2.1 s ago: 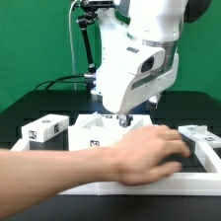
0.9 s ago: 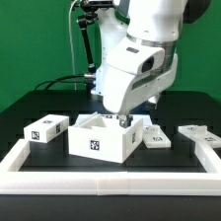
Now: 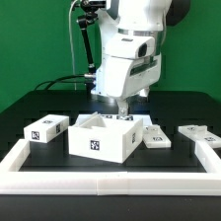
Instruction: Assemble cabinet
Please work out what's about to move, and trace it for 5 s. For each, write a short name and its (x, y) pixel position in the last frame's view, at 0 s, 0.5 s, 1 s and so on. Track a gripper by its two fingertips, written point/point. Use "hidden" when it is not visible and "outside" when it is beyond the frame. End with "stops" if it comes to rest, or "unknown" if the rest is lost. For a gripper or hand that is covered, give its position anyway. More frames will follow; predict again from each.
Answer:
white cabinet body: (105, 137) (105, 137) (105, 137) (105, 137) (105, 136) (105, 135) (107, 136) (114, 145) (124, 147) (142, 152) (153, 153)
gripper: (126, 114)/(141, 105) (125, 118)/(139, 110) (124, 128)/(138, 117) (124, 133)/(138, 122) (128, 130)/(134, 124) (131, 127)/(131, 127) (130, 127)/(131, 127) (133, 133)/(133, 133) (133, 135)/(133, 134) (157, 139)/(157, 138) (167, 140)/(166, 140)

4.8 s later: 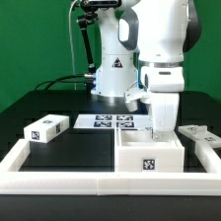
white cabinet body: (148, 153) (160, 154) (173, 156) (177, 156) stops
gripper: (157, 139)/(157, 139) (176, 142)/(176, 141) (182, 143)/(181, 142) (183, 147)/(179, 139) (177, 134)/(169, 122) (189, 120)/(178, 113) (195, 123)/(184, 115) (208, 127)/(192, 120) (211, 131)/(195, 122) (210, 135)/(193, 126) (202, 133)/(198, 130)

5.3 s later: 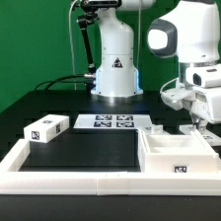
white cabinet door with handle: (201, 135) (193, 126) (185, 123) (179, 122) (178, 122) (178, 122) (177, 122) (176, 123) (179, 123) stops
gripper: (201, 132)/(200, 131) (193, 123)/(192, 123) (184, 119)/(183, 118) (178, 119)/(177, 118) (176, 119)/(176, 118) (181, 118)/(180, 117) (176, 119)/(176, 118) (176, 119)/(176, 118) (178, 119)/(178, 119) stops

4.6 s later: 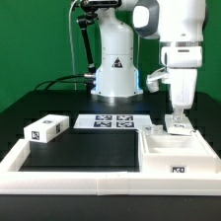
white cabinet door with handle: (179, 124) (180, 125) (180, 126) (180, 127) (182, 131) (184, 135) (186, 138) (188, 142) (190, 144) stops
gripper: (178, 120)/(178, 120) (178, 121)/(178, 120) (180, 122)/(179, 121) (179, 123)/(179, 122) (182, 128)/(181, 127) (182, 130)/(182, 129) (185, 134)/(185, 133) (187, 141)/(187, 140) (188, 141)/(187, 140) (191, 141)/(184, 131) (180, 111)/(170, 105)

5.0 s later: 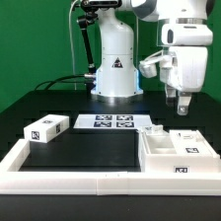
white cabinet door with handle: (159, 135) (159, 135) (159, 135) (159, 135) (159, 135) (159, 135) (159, 135) (158, 135) (154, 131) (150, 126) (146, 125)
gripper: (180, 111)/(170, 105) (168, 117)/(161, 109) (169, 117)/(154, 111) (173, 120)/(156, 113) (171, 125)/(153, 118) (164, 134)/(148, 124) (160, 135)/(151, 128) (156, 132)/(154, 131) (151, 128)/(150, 127) (146, 120)/(145, 119) (144, 121)/(143, 120)

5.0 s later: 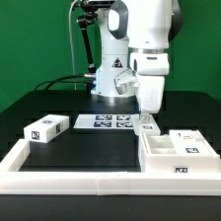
white cabinet door with handle: (146, 125) (143, 124) (151, 122) (160, 120) (162, 121) (156, 122) (151, 124) (153, 123) (154, 124) (153, 124) (151, 125)
gripper: (144, 121)/(143, 120) (142, 120)/(142, 119) (143, 120)/(143, 119) (154, 117)/(154, 116) (160, 116)/(160, 116) (154, 119)/(153, 118) (149, 120)/(149, 120) (150, 120)/(150, 119) (152, 120)/(151, 120) (151, 121)/(151, 120) (148, 122)/(148, 121)

